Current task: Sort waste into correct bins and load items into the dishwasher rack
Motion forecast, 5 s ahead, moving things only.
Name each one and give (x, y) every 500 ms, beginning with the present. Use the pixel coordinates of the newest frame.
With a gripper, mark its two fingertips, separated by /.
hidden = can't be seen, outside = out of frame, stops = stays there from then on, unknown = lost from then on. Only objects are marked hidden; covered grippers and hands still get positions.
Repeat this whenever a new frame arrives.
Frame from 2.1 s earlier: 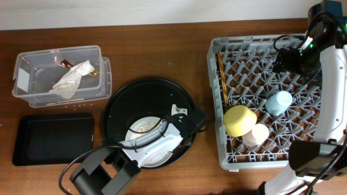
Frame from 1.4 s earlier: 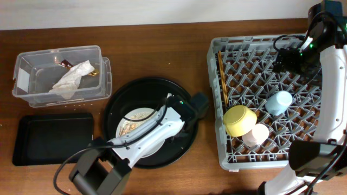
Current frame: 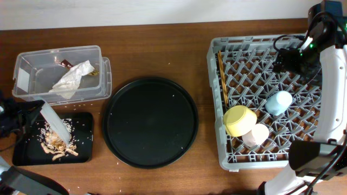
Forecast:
white plate: (55, 122) (107, 120) (144, 122) (144, 122) (144, 122) (144, 122) (156, 107) (202, 73) (237, 64) (230, 73) (230, 73)
robot's left gripper: (44, 102)/(44, 102) (99, 100)/(99, 100) (157, 113)/(167, 113) (42, 130)/(70, 105) stops
robot's right gripper: (278, 72)/(309, 82) (277, 72)/(309, 82) (277, 73)/(309, 82) (263, 69)/(291, 81) (148, 114)/(173, 101) (163, 123)/(176, 118) (169, 124)/(170, 124) (262, 62)/(262, 62) (256, 61)/(256, 61) (225, 82)/(262, 78) (239, 105)/(276, 98)

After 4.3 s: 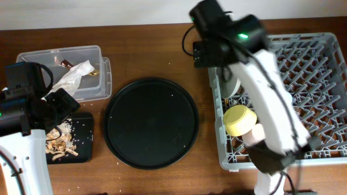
robot's left gripper: (43, 130)/(70, 105) (43, 130)/(70, 105) (43, 130)/(70, 105) (43, 130)/(70, 105) (43, 130)/(70, 105) (44, 134)/(71, 110) (85, 136)/(112, 128) (87, 124)/(118, 125) (84, 125)/(115, 124) stops
robot's right gripper: (204, 57)/(237, 55) (227, 99)/(263, 94) (258, 138)/(290, 139) (238, 117)/(264, 114) (252, 115)/(277, 118) stops

